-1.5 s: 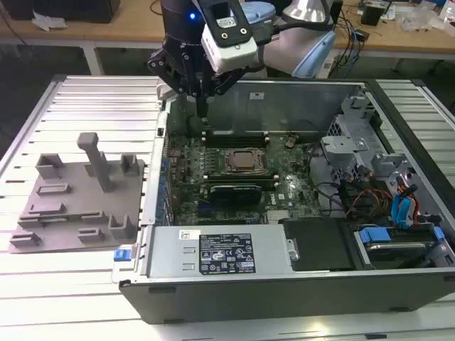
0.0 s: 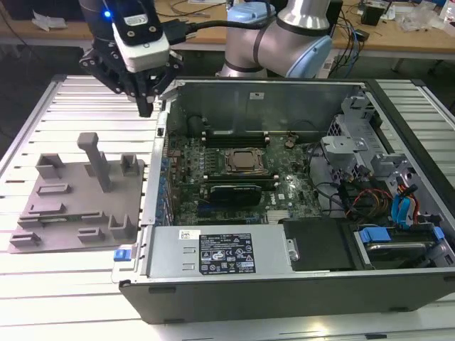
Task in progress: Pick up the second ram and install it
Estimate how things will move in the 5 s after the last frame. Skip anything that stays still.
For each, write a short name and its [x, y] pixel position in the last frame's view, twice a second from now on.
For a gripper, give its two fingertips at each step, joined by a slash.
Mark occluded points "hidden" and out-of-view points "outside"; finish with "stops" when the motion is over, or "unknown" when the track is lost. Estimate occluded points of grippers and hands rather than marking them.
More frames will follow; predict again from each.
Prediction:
gripper: [153, 114]/[153, 114] [133, 114]/[133, 114] [119, 114]/[119, 114] [106, 115]/[106, 115] [94, 115]/[94, 115] [81, 115]/[81, 115] [71, 115]/[71, 115] [61, 116]/[61, 116] [53, 116]/[53, 116] [42, 117]/[42, 117] [29, 118]/[29, 118]

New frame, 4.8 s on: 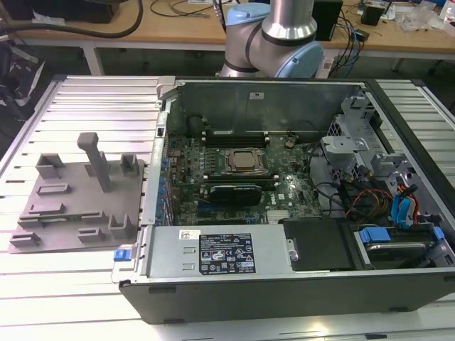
gripper: [34, 117]/[34, 117] [21, 121]/[21, 121] [17, 122]/[17, 122] stops

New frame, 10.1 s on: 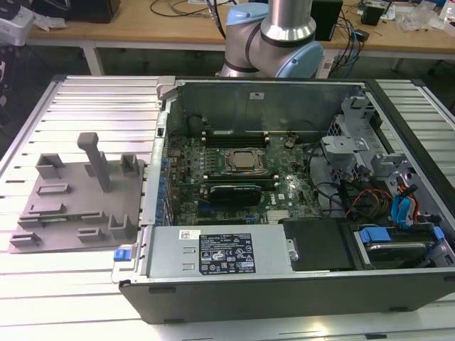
gripper: [9, 123]/[9, 123] [9, 123]/[9, 123] [8, 123]/[8, 123] [8, 123]/[8, 123] [8, 124]/[8, 124] [7, 124]/[7, 124] [7, 124]/[7, 124] [8, 124]/[8, 124] [8, 124]/[8, 124] [11, 121]/[5, 128] [13, 124]/[7, 132]

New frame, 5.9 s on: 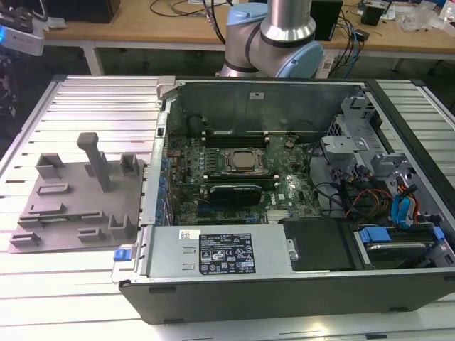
gripper: [17, 132]/[11, 140] [19, 136]/[14, 144] [21, 139]/[16, 147] [22, 142]/[17, 150] [24, 144]/[18, 152] [26, 147]/[20, 155] [28, 151]/[22, 159] [30, 154]/[24, 162] [31, 158]/[26, 166] [33, 160]/[28, 168] [34, 162]/[29, 170]

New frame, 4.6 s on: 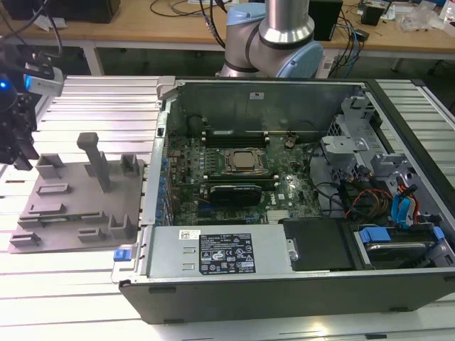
gripper: [33, 161]/[28, 169] [34, 162]/[29, 170] [36, 165]/[31, 173] [37, 168]/[33, 176] [39, 171]/[35, 179] [40, 173]/[36, 181] [42, 176]/[38, 184] [43, 179]/[39, 187] [42, 187]/[38, 195] [46, 190]/[42, 198] [45, 199]/[41, 207]

